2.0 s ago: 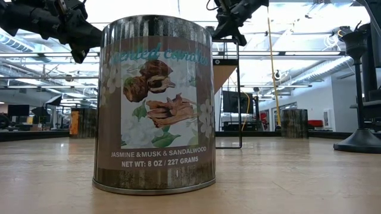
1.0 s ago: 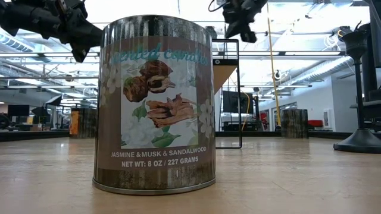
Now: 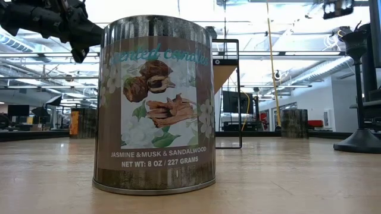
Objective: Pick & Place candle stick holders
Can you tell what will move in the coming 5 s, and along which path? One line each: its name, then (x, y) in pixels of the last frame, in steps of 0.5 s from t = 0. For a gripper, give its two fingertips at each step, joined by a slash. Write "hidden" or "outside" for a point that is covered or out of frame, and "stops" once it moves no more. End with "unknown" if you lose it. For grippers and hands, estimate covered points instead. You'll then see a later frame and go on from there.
black candlestick holder: (359, 92) (359, 92) (359, 92) (359, 92) (359, 92) (358, 92) (358, 92) (357, 92) (354, 92) (346, 89) (340, 86)
robot's left gripper: (110, 41)/(109, 36) (110, 41)/(109, 36) (110, 41)/(109, 36) (110, 41)/(109, 36) (110, 41)/(109, 36) (110, 41)/(109, 36) (110, 36)/(107, 32) (107, 31)/(104, 27) (108, 52)/(105, 47) stops
robot's right gripper: (337, 8)/(337, 9) (366, 18)/(366, 33) (343, 35)/(347, 49) (336, 54)/(342, 64) (338, 51)/(342, 62) (340, 60)/(343, 69) (337, 73)/(340, 80) (333, 76)/(334, 79) (330, 78)/(330, 78) (331, 75)/(332, 76) (326, 63)/(326, 64)

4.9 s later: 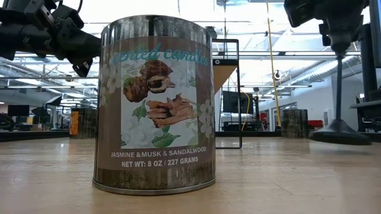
black candlestick holder: (340, 86) (341, 83) (303, 42) (260, 28) (224, 29) hidden hidden hidden hidden hidden hidden
robot's right gripper: (327, 64)/(327, 64) (329, 61)/(329, 62) (309, 14)/(309, 15) outside outside (215, 18)/(215, 19) (205, 31)/(206, 31) (205, 36)/(205, 37) (203, 43)/(203, 43) (200, 41)/(201, 43) (192, 35)/(194, 38)

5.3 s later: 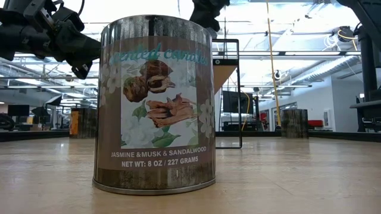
robot's left gripper: (108, 53)/(105, 48) (108, 53)/(105, 48) (108, 53)/(105, 47) (109, 53)/(106, 47) (116, 39)/(115, 33) (116, 16)/(114, 9) (100, 19)/(101, 12) (98, 38)/(101, 32) (106, 40)/(109, 37) (93, 81)/(97, 80) (94, 77)/(98, 76)
robot's right gripper: (187, 30)/(189, 34) (191, 14)/(193, 18) (221, 2)/(222, 4) outside outside (273, 10)/(273, 10) (288, 19)/(288, 19) (292, 35)/(292, 35) (288, 46)/(288, 46) stops

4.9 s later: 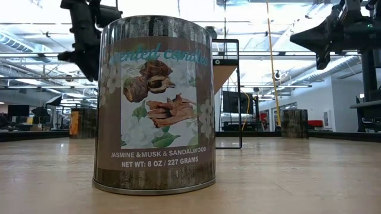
robot's left gripper: (91, 81)/(95, 80) (98, 79)/(102, 78) (100, 83)/(105, 82) (96, 88)/(109, 87) (93, 92)/(109, 93) (86, 102)/(101, 103) (82, 108)/(97, 110) (89, 100)/(104, 101) (87, 109)/(101, 112) (89, 115)/(97, 117) (94, 116)/(95, 116)

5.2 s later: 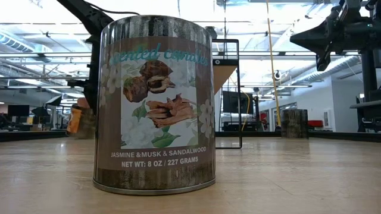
candle tin with orange label: (83, 122) (86, 109) (89, 82) (100, 45) (121, 32) hidden hidden hidden hidden hidden hidden
robot's left gripper: (94, 115)/(94, 115) (98, 100)/(98, 100) (101, 74)/(101, 74) (111, 34)/(111, 34) (138, 19)/(138, 19) (159, 26)/(159, 26) (168, 33)/(168, 33) (169, 40)/(169, 40) (170, 40)/(170, 40) (170, 44)/(170, 44) (170, 45)/(176, 42)

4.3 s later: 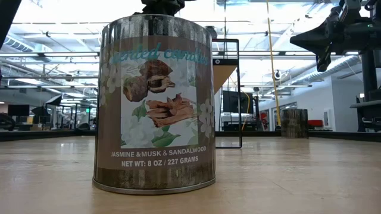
robot's left gripper: (170, 41)/(170, 40) (171, 45)/(174, 43) (171, 40)/(179, 34) (157, 36)/(165, 31) (158, 43)/(166, 39) (158, 48)/(166, 44) (159, 51)/(167, 47) (156, 27)/(164, 22) (162, 27)/(170, 20) (164, 37)/(172, 31) (162, 37)/(171, 31)

